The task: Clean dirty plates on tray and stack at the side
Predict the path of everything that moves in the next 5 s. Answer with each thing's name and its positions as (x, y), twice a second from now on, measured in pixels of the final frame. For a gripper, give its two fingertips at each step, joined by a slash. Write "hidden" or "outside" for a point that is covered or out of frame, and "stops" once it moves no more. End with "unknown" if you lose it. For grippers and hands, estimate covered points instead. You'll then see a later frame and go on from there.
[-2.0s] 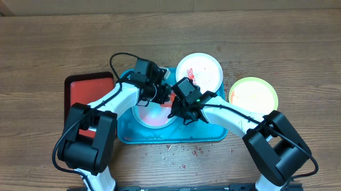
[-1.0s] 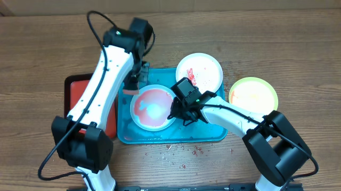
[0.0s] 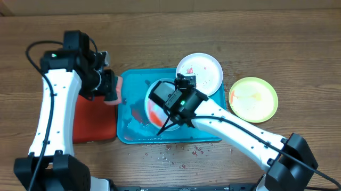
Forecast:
pink and green sponge: (113, 91) (119, 99) stops
light blue plate: (166, 105) (181, 89) (183, 87) (180, 87) (177, 87) (185, 82) (201, 74) (242, 83) (253, 99) stops
robot's left gripper: (112, 90)/(112, 90) (117, 99)/(118, 99) stops
robot's right gripper: (192, 104)/(193, 104) (209, 97)/(209, 97) (208, 93)/(208, 93) (201, 88)/(201, 88) (201, 88)/(201, 88) (192, 110)/(192, 110) (214, 85)/(214, 85) (275, 101)/(275, 101) (267, 115)/(272, 120) (252, 88)/(260, 94) (213, 92)/(221, 94)

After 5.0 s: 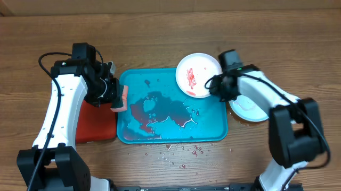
pink and green sponge: (119, 99) (119, 99) (119, 98) (123, 95) (126, 92) (139, 89) (149, 99) (164, 107) (164, 109) (164, 111) (160, 104)
white plate: (199, 75) (181, 90) (151, 108) (152, 105) (152, 102) (155, 99) (156, 100) (155, 100) (155, 101) (154, 101) (155, 98)
robot's left gripper: (118, 98)/(118, 98) (118, 98)/(118, 98) (117, 98)/(118, 97) (121, 94)/(122, 94) (125, 91)/(125, 91) (140, 88)/(140, 88) (152, 100)/(153, 100) (170, 95)/(170, 95) (143, 95)/(143, 95) (151, 107)/(151, 107) (169, 98)/(169, 98)
robot's right gripper: (213, 92)/(221, 94) (209, 103)/(209, 103) (172, 112)/(179, 113) (172, 94)/(178, 94) (177, 106)/(177, 106) (179, 107)/(179, 107) (179, 106)/(180, 106) (180, 106)/(180, 106) (178, 105)/(178, 105) (179, 106)/(179, 106) (180, 103)/(180, 103)

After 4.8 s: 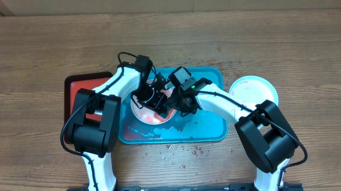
pink and green sponge: (164, 111) (153, 92) (155, 108) (160, 106) (146, 100) (156, 106) (163, 95) (144, 94) (157, 96) (145, 97) (159, 102)
white plate: (154, 101) (158, 93) (157, 96) (155, 99) (154, 100) (154, 99) (156, 94) (153, 99) (156, 94) (154, 95) (155, 97)
robot's left gripper: (166, 110)/(166, 110) (153, 85)/(153, 85) (147, 106)/(147, 106) (170, 93)/(170, 93) (136, 92)/(136, 92) (163, 113)/(163, 113) (166, 87)/(166, 87) (139, 95)/(139, 95) (167, 101)/(167, 101) (135, 93)/(135, 93) (163, 104)/(163, 104)

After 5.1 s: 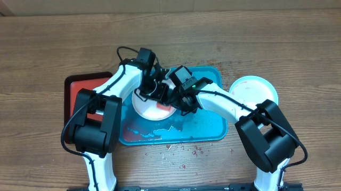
pink and green sponge: (164, 103) (151, 90) (150, 89) (150, 88) (141, 85) (140, 87) (140, 88) stops
white plate: (155, 98) (154, 98) (153, 99) (152, 101) (151, 98) (173, 95) (190, 94) (198, 85) (205, 75) (206, 69) (202, 80)
robot's left gripper: (167, 98)/(167, 98) (142, 89)/(143, 89) (139, 102)/(139, 102) (148, 82)/(148, 82) (140, 80)/(140, 80) (139, 81)/(139, 81) stops
robot's right gripper: (179, 105)/(179, 105) (178, 104)/(178, 104) (177, 107)/(177, 107) (175, 105)/(178, 106) (175, 103)/(175, 103) (200, 99)/(200, 99) (218, 103)/(218, 103) (226, 96)/(226, 96) (230, 85)/(230, 85) (230, 79)/(230, 79) (230, 79)/(230, 79)

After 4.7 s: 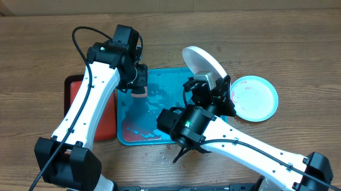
pink and green sponge: (139, 90) (139, 90) (140, 89) (139, 90) (133, 91) (106, 95) (93, 105) (93, 111) (94, 109) stops
white plate: (206, 69) (198, 90) (208, 98) (253, 83) (257, 100) (253, 98) stops
robot's left gripper: (139, 84)/(139, 84) (139, 83)/(139, 83) (139, 83)/(139, 83) (139, 83)/(139, 83) (136, 85)/(137, 85) (104, 91)/(104, 90) (83, 96)/(83, 96) (93, 110)/(94, 110) (72, 97)/(91, 92) (43, 72)/(75, 56) (44, 72)/(75, 56)
robot's right gripper: (230, 78)/(230, 78) (218, 86)/(218, 87) (212, 105)/(212, 105) (284, 105)/(284, 105) (271, 113)/(275, 117) (258, 87)/(274, 99) (228, 84)/(249, 92) (216, 93)/(239, 98) (217, 93)/(241, 98) (238, 79)/(272, 83) (272, 111)/(308, 108)

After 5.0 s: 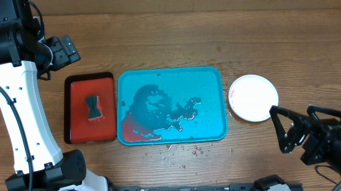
robot's left gripper: (44, 72)/(75, 56) (44, 72)/(75, 56) (44, 72)/(75, 56) (44, 72)/(75, 56) (44, 72)/(75, 56) (44, 72)/(75, 56) (50, 70)/(83, 55) (10, 111)/(58, 95) (60, 104)/(97, 102) (84, 106)/(115, 107) (96, 110)/(125, 114)
robot's right gripper: (272, 110)/(308, 108) (274, 99)/(311, 97) (260, 92)/(294, 86) (241, 108)/(270, 99) (232, 113)/(257, 105) (228, 117)/(252, 106) stops

